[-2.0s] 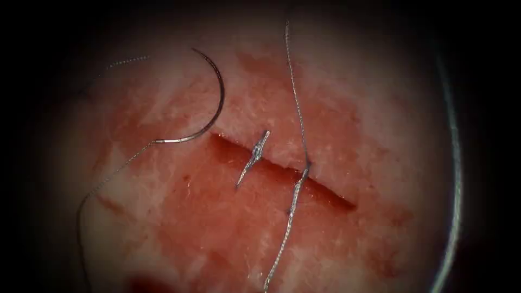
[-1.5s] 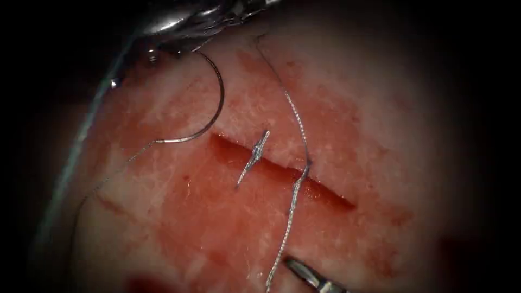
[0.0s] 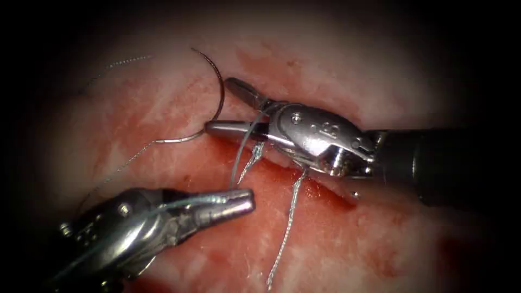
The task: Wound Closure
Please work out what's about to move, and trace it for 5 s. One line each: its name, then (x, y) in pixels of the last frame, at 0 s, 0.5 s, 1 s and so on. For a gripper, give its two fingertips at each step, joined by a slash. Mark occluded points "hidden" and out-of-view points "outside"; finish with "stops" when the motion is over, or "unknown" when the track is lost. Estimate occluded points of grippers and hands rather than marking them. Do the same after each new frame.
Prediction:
braided suture thread: (244, 167) (261, 178) (269, 197) (270, 198) (273, 207) (273, 217) (270, 216) (270, 215) (275, 209) (280, 204) (286, 204)
left gripper: (252, 195)/(254, 205) (240, 184)/(242, 194) (236, 168)/(238, 176) (241, 154)/(242, 161) (253, 157)/(254, 163) (262, 163)/(264, 169) (260, 165)/(261, 171) (256, 172)/(257, 179) (245, 203)/(246, 210) (234, 234)/(235, 241) (227, 253)/(229, 260)
right gripper: (226, 81)/(206, 126) (253, 79)/(237, 128) (253, 100)/(244, 154) (248, 144)/(253, 200) (250, 195)/(271, 242) (249, 246)/(284, 282) (250, 259)/(280, 288) (253, 264)/(277, 285) (268, 234)/(285, 250) (284, 205)/(293, 215) (300, 172)/(304, 179)

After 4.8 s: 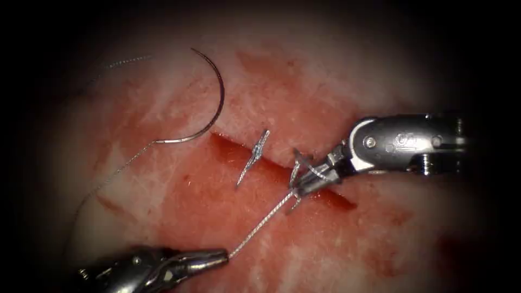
braided suture thread: (283, 201) (290, 209) (285, 208) (285, 209) (287, 208) (290, 198) (293, 193) (294, 191) (295, 190) (295, 190) (289, 194)
left gripper: (227, 253)/(229, 260) outside outside outside outside outside outside (221, 203)/(225, 216) (228, 242)/(228, 261) (224, 267)/(225, 292) (225, 253)/(229, 276)
right gripper: (293, 187)/(297, 195) (310, 150)/(313, 155) (313, 131)/(316, 137) (313, 127)/(315, 133) (318, 118)/(320, 124) (334, 103)/(335, 116) (362, 75)/(360, 120) (378, 104)/(374, 160) (367, 126)/(363, 183) (363, 135)/(359, 192) (350, 130)/(344, 186)

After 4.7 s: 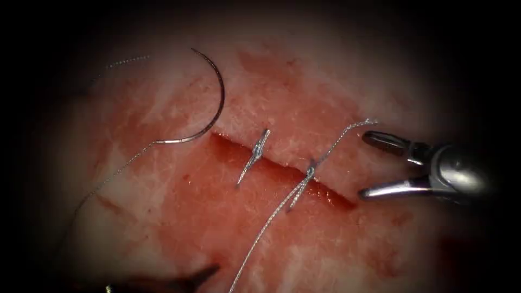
braided suture thread: (295, 190) (285, 197) (276, 203) (264, 187) (257, 166) (261, 167) (266, 168) (267, 168) (260, 168) (252, 168) (250, 169)
left gripper: (219, 266)/(224, 292) (229, 244)/(233, 265) (238, 222)/(242, 237) (252, 180)/(254, 190) (271, 117)/(273, 125) (316, 119)/(317, 127) (332, 129)/(332, 136) (325, 132)/(326, 139) (295, 130)/(297, 142) (264, 134)/(264, 144) (261, 137)/(261, 147)
right gripper: (363, 137)/(360, 194) (342, 125)/(334, 181) (320, 113)/(309, 168) (287, 109)/(274, 160) (257, 149)/(253, 165) (268, 170)/(266, 177) (296, 166)/(292, 173) (337, 157)/(333, 165) (325, 133)/(321, 142) (338, 125)/(321, 176) (304, 144)/(287, 195)

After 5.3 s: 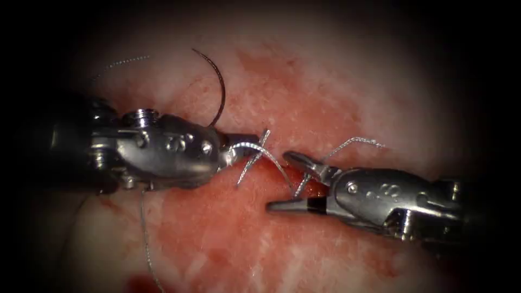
braided suture thread: (249, 169) (249, 171) (256, 171) (256, 172) (256, 172) (263, 172) (278, 173) (297, 177) (294, 178) (293, 186) (292, 188)
left gripper: (259, 138)/(259, 149) (261, 145)/(261, 155) (234, 129)/(250, 180) (223, 140)/(234, 173) (213, 151)/(217, 166) (224, 137)/(228, 148) (260, 119)/(264, 130) (313, 111)/(317, 121) (317, 122)/(319, 131) (319, 154)/(323, 161) (322, 164)/(324, 171)
right gripper: (284, 155)/(267, 207) (276, 170)/(273, 178) (312, 161)/(309, 169) (313, 163)/(309, 171) (313, 164)/(310, 172) (366, 133)/(356, 173) (376, 125)/(364, 170) (315, 156)/(311, 163) (308, 157)/(305, 165) (312, 145)/(308, 154) (323, 135)/(312, 151)

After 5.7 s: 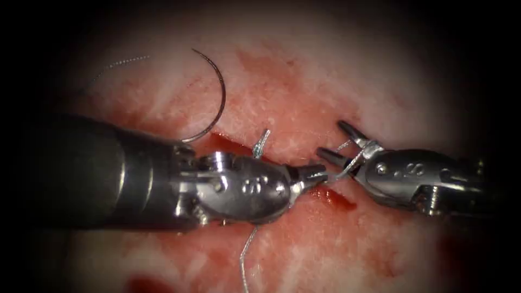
braided suture thread: (291, 188) (289, 188) (287, 188) (287, 189) (286, 187) (281, 179) (282, 169) (289, 157) (294, 151) (298, 151) (301, 151)
left gripper: (325, 168)/(326, 177) (322, 165)/(324, 174) (320, 164)/(322, 173) (321, 168)/(323, 176) (315, 163)/(316, 171) (299, 128)/(301, 137) (300, 85)/(301, 93) (314, 46)/(314, 54) (326, 20)/(326, 28) (335, 12)/(335, 19) (344, 4)/(345, 11)
right gripper: (339, 123)/(317, 151) (346, 126)/(325, 157) (352, 128)/(332, 161) (347, 127)/(333, 159) (346, 138)/(340, 153) (339, 162)/(336, 167) (323, 188)/(319, 193) (303, 210)/(299, 215) (290, 227)/(286, 232) (285, 235)/(281, 240) (280, 243)/(276, 248)

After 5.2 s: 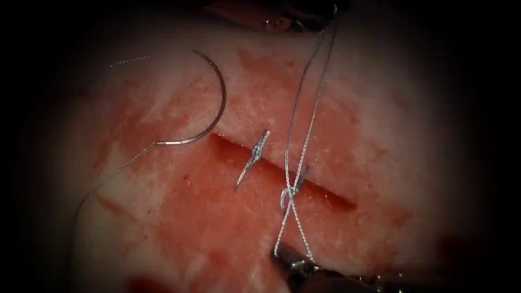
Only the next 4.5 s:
braided suture thread: (302, 151) (293, 162) (291, 165) (285, 161) (280, 160) (279, 160) (279, 160) (278, 161) (265, 175) (230, 206)
left gripper: (348, 1)/(348, 7) (326, 0)/(325, 6) outside outside outside outside outside outside outside outside
right gripper: (278, 246)/(274, 251) (288, 241)/(273, 275) (315, 237)/(289, 286) (326, 172)/(296, 224) (315, 128)/(283, 178) (299, 125)/(267, 171) (283, 122)/(251, 165) (275, 123)/(253, 151) (299, 126)/(285, 141) (374, 120)/(342, 158)

